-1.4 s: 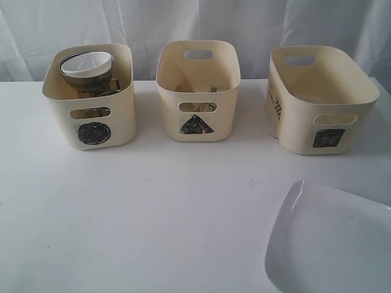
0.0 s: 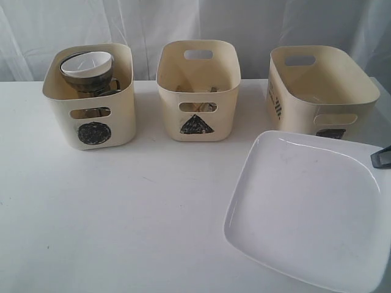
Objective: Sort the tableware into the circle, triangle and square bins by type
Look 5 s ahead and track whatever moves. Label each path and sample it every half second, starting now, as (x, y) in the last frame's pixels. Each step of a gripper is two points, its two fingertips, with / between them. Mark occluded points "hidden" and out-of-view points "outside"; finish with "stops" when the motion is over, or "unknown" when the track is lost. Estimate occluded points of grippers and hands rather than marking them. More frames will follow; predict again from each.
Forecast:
white square plate: (312, 211) (302, 195) (294, 174) (285, 138) (294, 81) (302, 23) (324, 25) (345, 27) (347, 39) (337, 60) (334, 78)
black gripper: (371, 159)/(375, 165) (364, 147)/(369, 153) (359, 126)/(364, 131) (356, 93)/(361, 99) (367, 52)/(371, 58) (377, 12)/(381, 16) outside outside outside outside (383, 10)/(387, 13)

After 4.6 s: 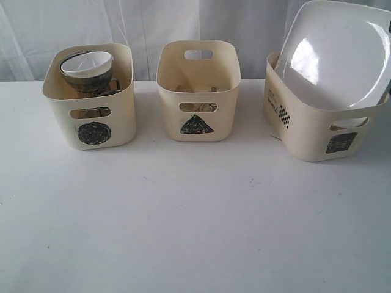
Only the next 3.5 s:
white square plate: (335, 65) (334, 82) stops

